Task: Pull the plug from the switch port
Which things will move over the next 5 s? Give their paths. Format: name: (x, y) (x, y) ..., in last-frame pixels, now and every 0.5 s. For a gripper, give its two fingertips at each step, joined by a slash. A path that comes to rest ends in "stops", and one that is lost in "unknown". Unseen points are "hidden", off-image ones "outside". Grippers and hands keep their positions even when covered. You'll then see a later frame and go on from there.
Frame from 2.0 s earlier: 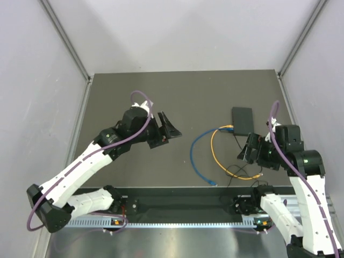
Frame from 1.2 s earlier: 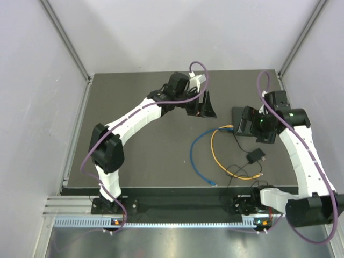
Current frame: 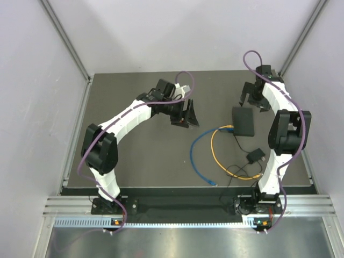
black network switch: (243, 121) (243, 121) (243, 121) (243, 121) (242, 121) (225, 126) (221, 128) stops
yellow ethernet cable: (219, 164) (219, 164) (219, 164) (219, 164) (218, 164) (212, 172) stops
blue ethernet cable: (192, 149) (192, 149) (192, 149) (192, 149) (191, 149) (187, 169) stops
robot's left gripper: (189, 126)/(199, 125) (191, 126)/(200, 125) (192, 125)/(201, 124) (193, 125)/(202, 123) (193, 125)/(201, 123) (193, 126)/(201, 124) (202, 130)/(207, 128) (208, 132)/(209, 131) (208, 134)/(211, 133) (210, 137)/(214, 136) (212, 137)/(214, 136)
robot's right gripper: (242, 106)/(260, 111) (236, 109)/(253, 113) (231, 109)/(247, 112) (237, 110)/(253, 114) (237, 110)/(253, 114) (214, 117)/(229, 119) (221, 115)/(237, 119) (217, 125)/(226, 129) (216, 129)/(226, 133) stops

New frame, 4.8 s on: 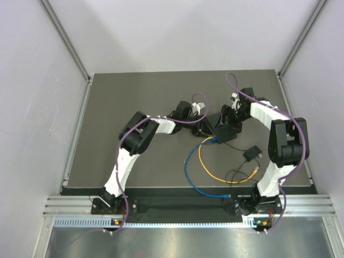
yellow ethernet cable: (210, 174) (210, 174) (210, 174) (210, 174) (210, 174) (210, 174) (209, 175) (206, 174) (191, 163) (175, 150) (173, 154)
black power adapter with cord: (252, 154) (252, 154) (252, 154) (252, 154) (252, 154) (252, 154) (252, 154) (252, 154) (251, 154) (245, 154) (242, 154)
robot's left gripper: (212, 137)/(214, 136) (213, 136)/(214, 135) (214, 136)/(215, 136) (213, 136)/(214, 136) (212, 137)/(214, 136) (212, 137)/(213, 136) (209, 138)/(210, 137) (204, 137)/(205, 137) (177, 124)/(178, 124) (158, 104)/(159, 103) (171, 108)/(172, 108)
robot's right gripper: (215, 129)/(225, 134) (215, 129)/(225, 134) (218, 129)/(228, 132) (216, 125)/(225, 126) (215, 136)/(225, 136) (218, 137)/(228, 136) (219, 137)/(229, 136) (219, 136)/(230, 136) (219, 136)/(230, 136) (218, 136)/(230, 135) (210, 126)/(224, 125)

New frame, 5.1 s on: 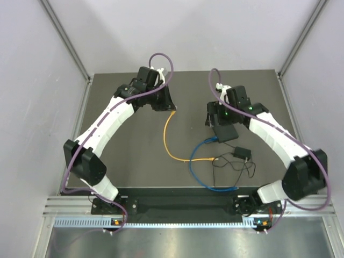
yellow ethernet cable: (173, 156) (176, 153) (175, 140) (178, 136) (180, 136) (179, 135) (178, 136) (178, 136) (178, 136) (177, 136) (174, 133)
black power adapter with cord: (242, 154) (242, 154) (242, 154) (242, 154) (242, 154) (241, 154) (241, 154) (241, 154) (241, 154) (237, 152) (235, 151)
robot's left gripper: (174, 109)/(175, 109) (183, 104)/(184, 104) (189, 98)/(190, 97) (191, 95)/(192, 95) (189, 90)/(190, 90) (190, 92)/(191, 92) (191, 94)/(191, 93) (191, 94)/(191, 94) (191, 94)/(192, 94) (191, 94)/(192, 94) (188, 95)/(189, 95)
robot's right gripper: (206, 124)/(221, 121) (183, 153)/(191, 146) (174, 150)/(179, 145) (177, 143)/(179, 142) (201, 148)/(212, 146) (212, 148)/(222, 149) (215, 150)/(222, 154) (215, 153)/(221, 158) (216, 152)/(220, 157) (215, 149)/(215, 149) (214, 145)/(214, 145)

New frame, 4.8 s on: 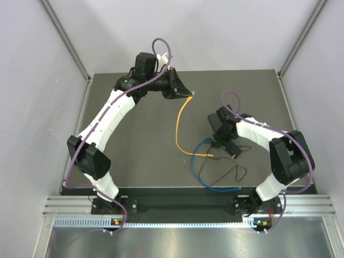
yellow ethernet cable: (177, 136) (170, 129) (162, 124) (156, 127) (158, 136) (158, 137) (157, 139) (154, 141) (143, 135) (139, 130) (141, 130)
blue ethernet cable: (193, 170) (193, 170) (190, 168) (180, 163) (179, 163) (179, 163) (182, 163) (186, 162) (196, 164) (200, 165) (196, 164)
black power adapter with cord: (233, 150) (238, 152) (242, 153) stops
robot's left gripper: (191, 95)/(191, 94) (171, 88)/(172, 88) (154, 76)/(155, 75) (136, 78)/(137, 78) (155, 89)/(156, 89) (155, 90)/(156, 89) (157, 91)/(158, 91) (158, 96)/(159, 96) (138, 94)/(139, 94) (134, 80)/(135, 80) (119, 98)/(121, 97)
robot's right gripper: (213, 146)/(213, 146) (221, 150)/(221, 150) (223, 151)/(224, 152) (220, 149)/(228, 154) (186, 133)/(199, 135) (174, 156)/(182, 155) (177, 162)/(181, 161) (183, 159)/(183, 159) (199, 161)/(199, 161) (199, 161)/(199, 161) (193, 156)/(193, 156)

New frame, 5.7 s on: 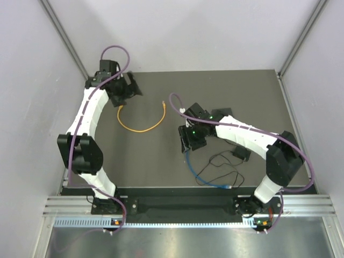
black network switch: (225, 123) (225, 123) (225, 123) (223, 123) (220, 123) stops
robot's left gripper: (127, 103)/(142, 95) (171, 111)/(184, 106) (184, 122)/(196, 120) (180, 128)/(192, 126) (180, 131)/(192, 128) (181, 132)/(191, 129) (189, 133)/(199, 130) (191, 130)/(204, 127) (188, 125)/(200, 122) (198, 122)/(206, 119) (204, 128)/(209, 126)
robot's right gripper: (183, 151)/(192, 149) (208, 130)/(221, 131) (224, 122)/(242, 124) (223, 122)/(240, 123) (220, 121)/(233, 121) (216, 123)/(229, 124) (218, 122)/(232, 123) (216, 121)/(233, 122) (219, 122)/(236, 123) (216, 123)/(233, 124) (212, 127)/(227, 129)

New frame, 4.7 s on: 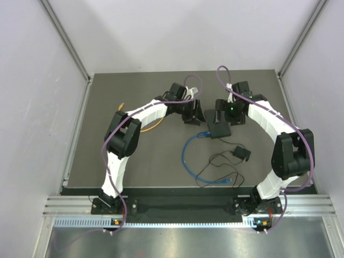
robot's left gripper: (200, 124)/(206, 123) (205, 130)/(210, 128) (206, 130)/(211, 129) (206, 132)/(210, 131) (206, 132)/(209, 131) (206, 134)/(209, 133) (207, 135)/(211, 133) (207, 134)/(209, 133) (206, 135)/(209, 133) (206, 135)/(212, 131) (207, 134)/(212, 131)
robot's right gripper: (214, 123)/(230, 124) (211, 127)/(226, 129) (211, 128)/(225, 130) (211, 129)/(225, 131) (211, 130)/(225, 132) (212, 133)/(225, 135) (211, 134)/(225, 136) (211, 135)/(224, 137) (213, 133)/(227, 136) (217, 121)/(232, 124) (215, 124)/(228, 128)

